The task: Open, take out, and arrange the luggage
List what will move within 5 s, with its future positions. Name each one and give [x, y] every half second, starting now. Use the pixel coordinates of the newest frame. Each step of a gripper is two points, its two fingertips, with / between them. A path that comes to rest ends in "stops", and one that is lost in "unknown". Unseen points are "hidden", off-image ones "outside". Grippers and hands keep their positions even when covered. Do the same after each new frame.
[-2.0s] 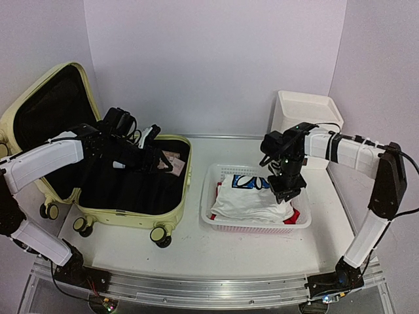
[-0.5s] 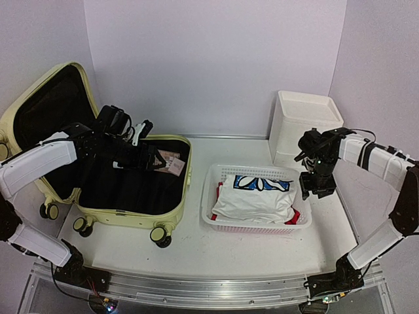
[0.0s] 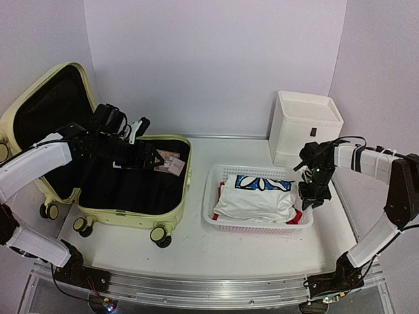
white perforated plastic basket: [258, 200] [279, 202] [299, 211] [311, 221] [316, 226] stops
white three-drawer organizer: [305, 130] [305, 130] [305, 130] [305, 130] [305, 130] [305, 130] [302, 129] [300, 129] [284, 132] [259, 138] [254, 136]
white drawer with brown pull tab: [310, 124] [310, 124] [310, 124] [310, 124] [310, 124] [310, 124] [307, 123] [304, 123] [288, 126] [263, 133] [256, 131]
robot's right gripper: [305, 208]/[309, 208] [328, 202]/[333, 201] [352, 201]/[356, 198] [361, 208]/[369, 202] [350, 195]/[375, 181] [301, 130]/[324, 132] [284, 112]/[301, 114] [276, 113]/[281, 112] [261, 113]/[265, 113] [226, 123]/[231, 122] [220, 119]/[225, 119]

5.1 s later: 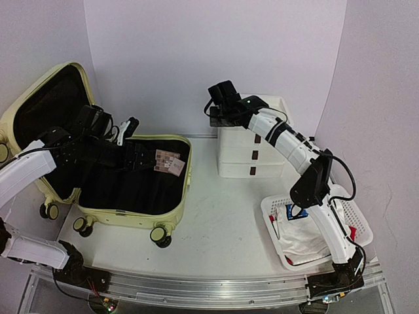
white drawer with brown pull tab: [255, 130] [255, 130] [255, 130] [255, 130] [255, 129] [256, 135] [257, 142] [259, 149] stops
robot's left gripper: [138, 165]/[155, 163] [140, 167]/[157, 166] [139, 173]/[156, 171] [136, 169]/[153, 167] [136, 169]/[153, 167] [137, 170]/[154, 169] [141, 172]/[159, 171] [142, 172]/[160, 171] [141, 160]/[158, 153] [151, 167]/[163, 160] [158, 167]/[166, 162]
robot's right gripper: [219, 118]/[224, 118] [228, 118]/[255, 114] [258, 144]/[279, 149] [253, 140]/[265, 143] [256, 141]/[257, 141] [258, 151]/[259, 152] [260, 166]/[261, 166] [254, 166]/[274, 171] [287, 172]/[312, 174] [303, 177]/[328, 179] [300, 180]/[326, 181]

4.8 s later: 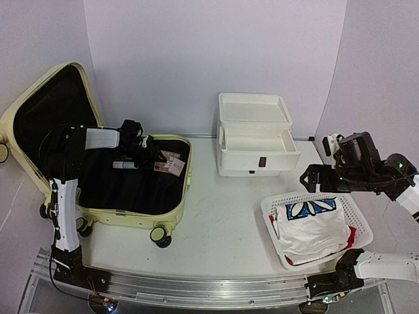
large eyeshadow palette: [167, 162] [165, 160] [163, 159] [147, 132] [150, 141] [151, 144] [151, 144] [150, 143] hidden hidden [258, 126]
robot's left gripper: [156, 167]/[166, 161] [160, 163]/[163, 161] [159, 162]/[160, 160] [140, 129]/[141, 127] [145, 150]/[146, 147] [145, 149]/[146, 146] [144, 149]/[144, 146] [141, 148]/[142, 143] [135, 150]/[140, 132] [132, 146]/[139, 131] [132, 146]/[139, 131]
robot's right gripper: [301, 179]/[326, 180] [298, 181]/[324, 181] [289, 176]/[315, 174] [249, 169]/[270, 151] [170, 176]/[174, 145] [156, 168]/[158, 147] [154, 158]/[155, 147] [152, 151]/[153, 146] [167, 152]/[167, 148] [253, 109]/[254, 104] [265, 129]/[265, 125]

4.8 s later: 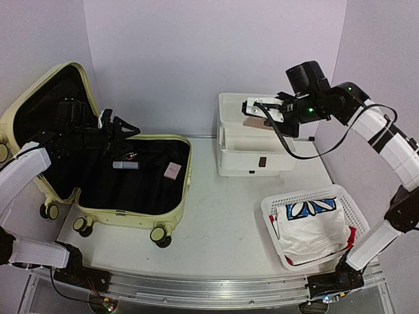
large eyeshadow palette: [261, 123] [253, 130] [245, 137] [244, 140] stops
robot's left gripper: [132, 146]/[139, 131] [132, 145]/[138, 130] [129, 145]/[135, 130] [128, 145]/[134, 130] [128, 145]/[134, 130] [133, 154]/[142, 138] [148, 164]/[165, 153] [162, 163]/[176, 162] [167, 170]/[182, 173] [168, 172]/[179, 175] [161, 156]/[173, 159]
robot's right gripper: [265, 123]/[266, 119] [254, 135]/[254, 132] [246, 134]/[246, 131] [243, 134]/[243, 130] [248, 147]/[248, 131] [252, 134]/[262, 112] [281, 154]/[304, 153] [289, 157]/[313, 159] [291, 157]/[315, 160] [290, 159]/[315, 162] [287, 164]/[311, 165]

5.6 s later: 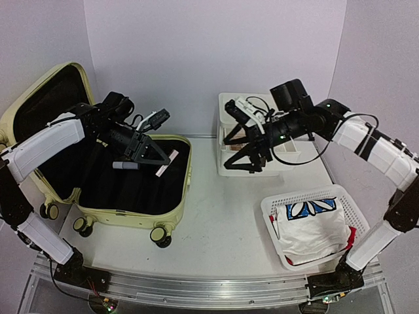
small pink cosmetic box: [167, 163] [169, 169] [171, 172] [172, 174] [171, 176] [187, 229] [193, 242] [193, 243] hidden hidden [224, 193]
robot's left gripper: [170, 162]/[169, 162] [175, 170]/[170, 168] [178, 174]/[172, 170] [180, 176]/[174, 172] [179, 178]/[174, 173] [149, 149]/[158, 143] [148, 188]/[164, 186] [121, 165]/[143, 164] [112, 169]/[133, 169] [113, 169]/[133, 169] [118, 170]/[140, 170]
robot's right gripper: [226, 165]/[226, 142] [192, 175]/[180, 149] [182, 178]/[171, 159] [178, 175]/[173, 165] [179, 176]/[175, 170] [200, 183]/[200, 183] [207, 215]/[220, 195] [190, 241]/[217, 230] [185, 248]/[207, 240] [189, 248]/[203, 242] [213, 215]/[229, 205]

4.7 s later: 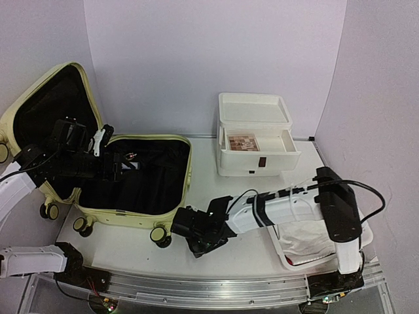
white drawer with brown pull tab: [259, 149] [259, 149] [259, 149] [259, 149] [259, 149] [259, 149] [259, 149] [259, 149] [257, 143] [252, 137] [253, 135]
large eyeshadow palette: [243, 143] [243, 143] [243, 143] [243, 143] [243, 143] [243, 143] [243, 143] [243, 143] [241, 137] [238, 129] [238, 128]
small pink cosmetic box: hidden [236, 182] [273, 145] [272, 141] [271, 144] [270, 145] [270, 146] [270, 147] [267, 139] [263, 133] hidden
robot's left gripper: [113, 170]/[134, 169] [123, 166]/[145, 165] [127, 165]/[149, 163] [125, 162]/[147, 161] [123, 160]/[145, 160] [123, 160]/[145, 159] [123, 159]/[144, 158] [126, 161]/[147, 159] [125, 158]/[145, 155] [124, 158]/[144, 155] [127, 161]/[147, 157]
robot's right gripper: [196, 247]/[210, 240] [237, 177]/[253, 171] [268, 144]/[283, 145] [263, 142]/[277, 144] [264, 146]/[277, 147] [266, 149]/[279, 148] [263, 143]/[284, 143] [267, 169]/[292, 169] [259, 155]/[282, 161] [250, 146]/[275, 152] [253, 136]/[278, 139]

